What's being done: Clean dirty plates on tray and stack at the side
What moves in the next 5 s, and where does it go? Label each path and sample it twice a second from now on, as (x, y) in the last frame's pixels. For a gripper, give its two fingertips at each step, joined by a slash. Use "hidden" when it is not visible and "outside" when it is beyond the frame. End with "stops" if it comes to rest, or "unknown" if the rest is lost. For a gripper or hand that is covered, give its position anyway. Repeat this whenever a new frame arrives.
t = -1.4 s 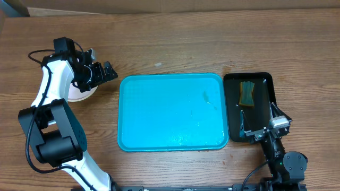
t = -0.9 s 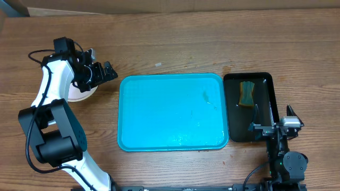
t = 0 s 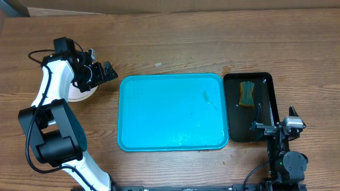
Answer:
robot's left gripper: (97, 84)/(116, 75) (98, 80)/(118, 72) (73, 59)/(105, 58) (71, 92)/(107, 92) (71, 111)/(111, 116) (71, 110)/(111, 117) (86, 105)/(119, 110) (98, 111)/(125, 113) stops

